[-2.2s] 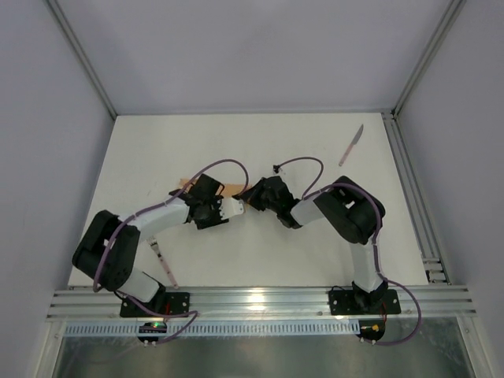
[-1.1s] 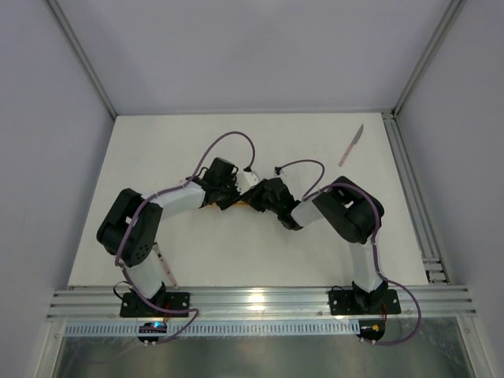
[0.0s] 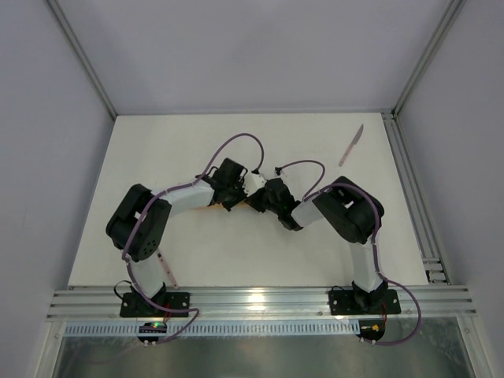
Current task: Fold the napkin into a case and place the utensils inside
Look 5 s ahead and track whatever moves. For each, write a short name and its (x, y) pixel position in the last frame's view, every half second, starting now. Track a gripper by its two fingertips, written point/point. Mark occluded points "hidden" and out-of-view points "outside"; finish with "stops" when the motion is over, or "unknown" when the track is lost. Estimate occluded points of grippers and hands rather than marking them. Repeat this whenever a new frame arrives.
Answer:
orange cloth napkin: (214, 196) (214, 196) (214, 196) (212, 196) (206, 197) (203, 199) stops
robot's left gripper: (234, 201)/(236, 203) (232, 199)/(234, 203) (232, 200)/(232, 201) (230, 201)/(230, 201) (223, 203)/(223, 203) (219, 200)/(219, 200) stops
robot's right gripper: (241, 197)/(241, 197) (241, 197)/(241, 197) (240, 197)/(240, 197) (238, 198)/(239, 199) (249, 196)/(253, 198) (243, 165)/(248, 161) (229, 204)/(232, 197) (236, 198)/(238, 192) (224, 193)/(226, 186) (225, 198)/(227, 194) (224, 209)/(227, 202)

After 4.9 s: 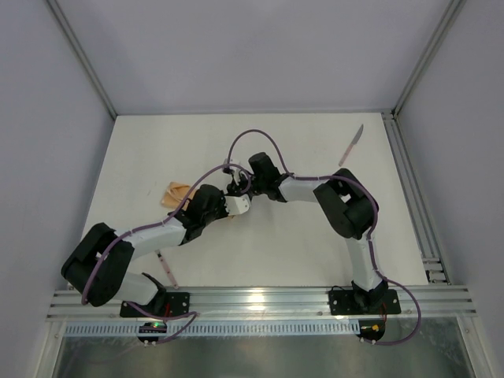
robot's left gripper: (217, 200)/(217, 200) (215, 203)/(215, 203) (214, 209)/(214, 209) (214, 209)/(214, 209) (215, 210)/(215, 210) (215, 206)/(218, 216) (216, 205)/(223, 217) (219, 206)/(223, 212) (171, 184)/(184, 189) (178, 201)/(181, 202) (173, 206)/(173, 206)
robot's right gripper: (224, 209)/(227, 202) (223, 213)/(227, 203) (219, 215)/(223, 205) (217, 215)/(222, 206) (219, 212)/(221, 210) (222, 209)/(222, 209) (224, 210)/(224, 210) (224, 210)/(224, 210) (224, 216)/(224, 216) stops

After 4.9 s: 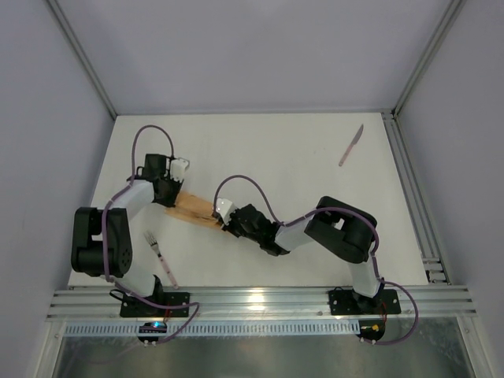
robot's left gripper: (173, 203)/(173, 203) (175, 203)/(183, 209) (199, 206)/(206, 217) (206, 207)/(212, 222) (203, 203)/(207, 209) (195, 208)/(199, 214) (191, 214)/(194, 220) (189, 213)/(193, 221) stops
robot's right gripper: (224, 218)/(224, 218) (223, 220)/(223, 220) (220, 220)/(220, 220) (217, 217)/(217, 217) (216, 220)/(216, 220) (216, 221)/(216, 220) (217, 231)/(224, 213) (226, 197)/(235, 185) (205, 204)/(212, 201) (192, 216)/(197, 214) (193, 219)/(193, 219)

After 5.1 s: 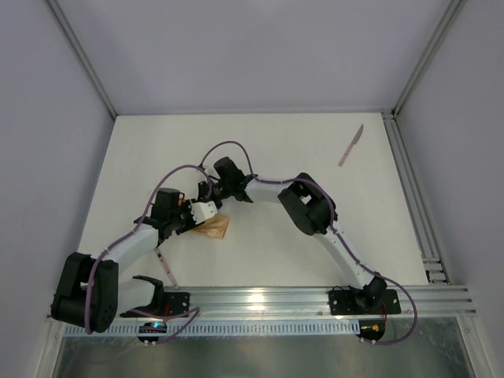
orange cloth napkin: (199, 219) (207, 217) (227, 207) (263, 191) (262, 198) (249, 215) (245, 223) (244, 224) (246, 218) (248, 213) (245, 212)
robot's left gripper: (187, 214)/(191, 222) (188, 214)/(194, 225) (183, 204)/(191, 214) (174, 203)/(183, 212) (171, 201)/(180, 211) (170, 201)/(179, 210) (168, 195)/(179, 205) (181, 190)/(191, 198) (214, 193)/(222, 202) (212, 197)/(219, 204) (209, 195)/(217, 203)
robot's right gripper: (193, 219)/(193, 219) (200, 217)/(201, 217) (226, 203)/(227, 203) (265, 186)/(265, 186) (262, 196)/(262, 196) (244, 226)/(245, 221) (227, 245)/(234, 227) (264, 240)/(265, 239) (265, 232)/(266, 232) (265, 217)/(265, 217) (271, 226)/(275, 224)

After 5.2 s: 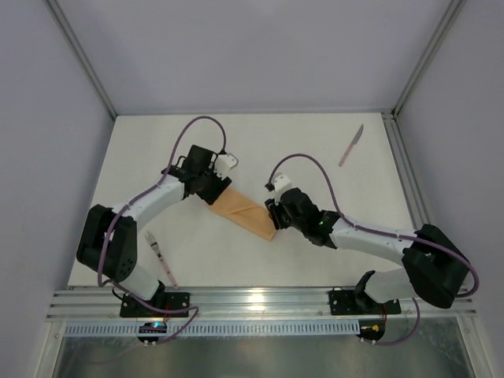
pink-handled knife: (351, 145) (351, 145) (351, 145) (351, 145) (327, 141) (274, 133) (237, 134) (225, 132) (228, 134) (234, 170) (238, 202)
robot's left gripper: (207, 187)/(218, 198) (160, 162)/(188, 173) (135, 168)/(165, 171) (134, 167)/(164, 170) (158, 172)/(182, 180) (187, 174)/(205, 188) (203, 174)/(220, 191) (207, 170)/(216, 178) (211, 172)/(211, 173) (208, 197)/(208, 197) (205, 229)/(206, 229)
robot's right gripper: (270, 215)/(279, 208) (329, 128)/(351, 136) (346, 149)/(356, 153) (343, 152)/(354, 155) (346, 164)/(346, 164) (272, 148)/(273, 148) (227, 151)/(227, 151) (218, 154)/(219, 154) (217, 154)/(217, 154) (240, 198)/(249, 180) (233, 215)/(229, 201)

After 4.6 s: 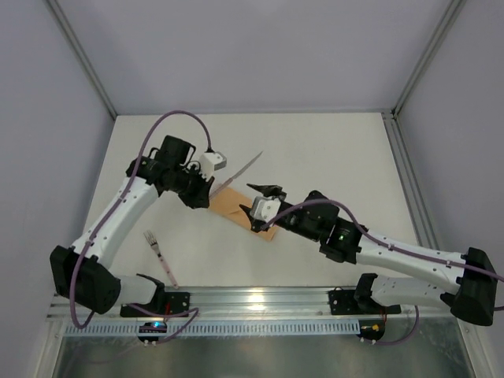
pink-handled knife: (235, 176) (239, 207) hidden hidden (275, 227) (277, 224) (278, 220) (275, 222) (270, 225) stops
robot's left gripper: (208, 205)/(208, 205) (206, 230)/(206, 230) (208, 232)/(208, 232) (203, 196)/(216, 209) (205, 190)/(218, 197) (210, 193)/(214, 196) (213, 198)/(213, 198) (214, 198)/(214, 198) (214, 202)/(214, 202) stops
robot's right gripper: (240, 203)/(247, 184) (232, 213)/(229, 200) (234, 211)/(233, 208) (264, 219)/(264, 215) (270, 230)/(271, 227) (274, 232)/(276, 229) (274, 224)/(275, 222) (273, 229)/(275, 227) (271, 233)/(272, 232) (265, 232)/(266, 231) (262, 229)/(266, 222)

